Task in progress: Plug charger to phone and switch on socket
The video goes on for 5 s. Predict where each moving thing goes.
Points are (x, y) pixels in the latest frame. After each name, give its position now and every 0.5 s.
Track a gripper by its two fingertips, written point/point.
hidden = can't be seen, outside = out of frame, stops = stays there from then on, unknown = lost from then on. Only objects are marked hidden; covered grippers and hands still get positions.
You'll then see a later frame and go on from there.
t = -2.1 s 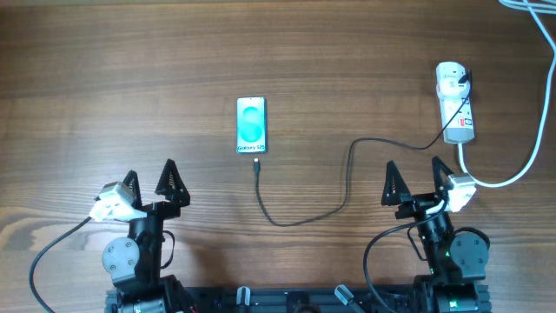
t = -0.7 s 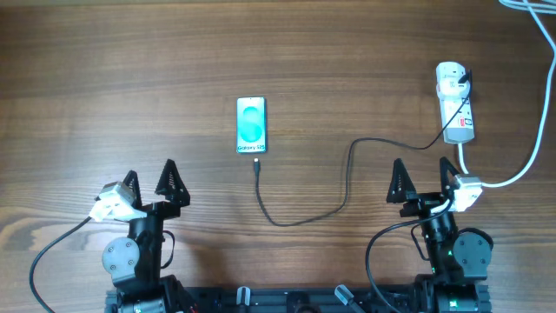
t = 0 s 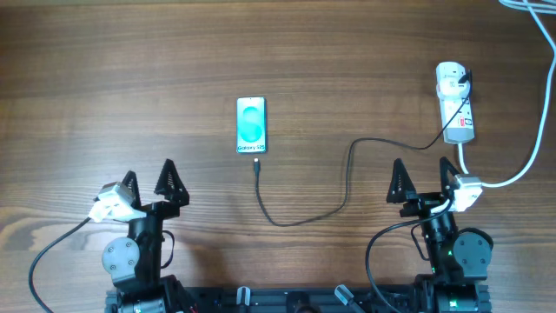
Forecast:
robot's left gripper: (132, 173)/(168, 161) (147, 169)/(183, 164) (175, 153)/(210, 156) (217, 120)/(261, 125) (230, 123)/(273, 129) (223, 131)/(265, 132) (232, 125)/(272, 125) (232, 132)/(270, 130) (233, 136)/(270, 135) (233, 136)/(268, 136) (236, 136)/(265, 136)

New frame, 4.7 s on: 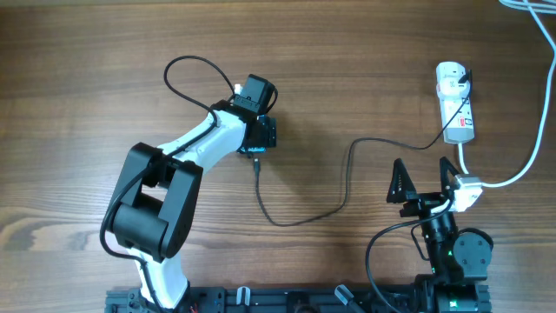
phone with turquoise screen: (251, 125) (251, 125) (251, 125) (251, 125) (253, 110) (275, 115) (279, 133) (270, 142) (258, 143) (250, 142) (253, 141)
robot's left gripper: (234, 136)/(267, 136) (236, 136)/(265, 136) (238, 136)/(263, 137) (238, 136)/(263, 137) (240, 122)/(266, 122) (267, 125)/(294, 124) (271, 150)/(298, 145) (269, 161)/(296, 154) (252, 164)/(275, 147) stops

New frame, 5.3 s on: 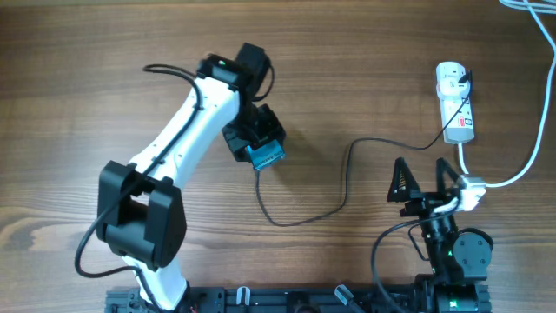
phone with turquoise screen: (256, 140) (262, 134) (263, 132) (263, 132) (263, 132) (264, 132) (267, 133) (268, 133) (268, 133) (275, 121) (285, 105)
robot's left gripper: (254, 158)/(279, 145) (256, 151)/(282, 139) (257, 147)/(283, 135) (257, 148)/(282, 135) (258, 149)/(282, 135) (258, 148)/(282, 133) (261, 148)/(285, 133) (261, 148)/(284, 132) (252, 154)/(289, 131) (232, 141)/(269, 114) (237, 148)/(264, 119)
robot's right gripper: (399, 160)/(435, 160) (380, 168)/(386, 172) (333, 173)/(350, 175) (285, 158)/(304, 162) (270, 148)/(286, 155) (274, 141)/(284, 148) (275, 141)/(281, 148) (278, 140)/(279, 141) (279, 141)/(279, 142) (286, 129)/(286, 130) (302, 111)/(303, 112)

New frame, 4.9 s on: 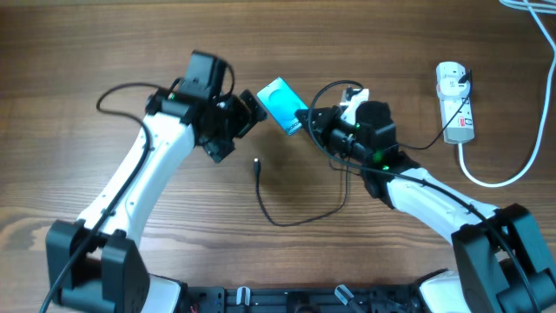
phone with turquoise screen: (284, 106) (289, 102) (287, 103) (284, 103) (276, 99) (261, 98) (255, 101) (255, 97) (251, 92) (252, 93) (239, 95)
robot's left gripper: (235, 146)/(265, 117) (253, 140)/(269, 122) (247, 143)/(266, 122) (251, 118)/(267, 101) (257, 105)/(268, 89) (262, 103)/(272, 87) (263, 93)/(271, 80) (269, 93)/(273, 79) (268, 89)/(269, 87) (270, 90)/(270, 88) (255, 92)/(255, 89)
robot's right gripper: (298, 113)/(298, 114) (303, 108)/(303, 109) (302, 110)/(302, 111) (298, 112)/(299, 112) (294, 104)/(294, 104) (275, 110)/(275, 110) (270, 112)/(270, 112) (270, 109)/(270, 109) (270, 100)/(270, 100) (270, 97)/(273, 106) (273, 98)/(278, 108)

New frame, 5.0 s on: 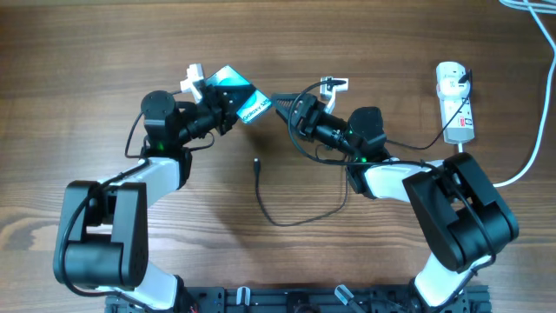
phone with turquoise screen: (238, 95) (237, 98) (244, 81) (255, 60) (259, 62) (248, 60) (244, 60) stops
robot's left gripper: (254, 93)/(254, 90) (252, 100)/(252, 98) (260, 76)/(260, 73) (273, 64)/(273, 61) (275, 66)/(275, 63) (263, 62)/(263, 59) (259, 63)/(258, 60) stops
robot's right gripper: (272, 99)/(278, 109) (280, 123)/(301, 134) (306, 143)/(338, 147) (315, 149)/(349, 152) (311, 152)/(346, 151) (259, 179)/(295, 161) (235, 183)/(266, 165) (244, 184)/(264, 175) (245, 174)/(258, 169) (254, 171)/(255, 170) (248, 171)/(249, 171)

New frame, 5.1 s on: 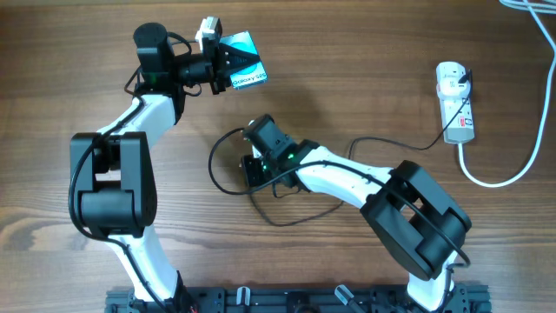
robot's right gripper: (245, 174)/(245, 174) (240, 173)/(254, 170) (220, 199)/(253, 175) (234, 188)/(256, 173) (245, 173)/(248, 171) (249, 171)/(250, 171) (252, 158)/(252, 158) (235, 175)/(270, 156) (242, 184)/(265, 170) (249, 172)/(266, 164) (248, 167)/(263, 160)

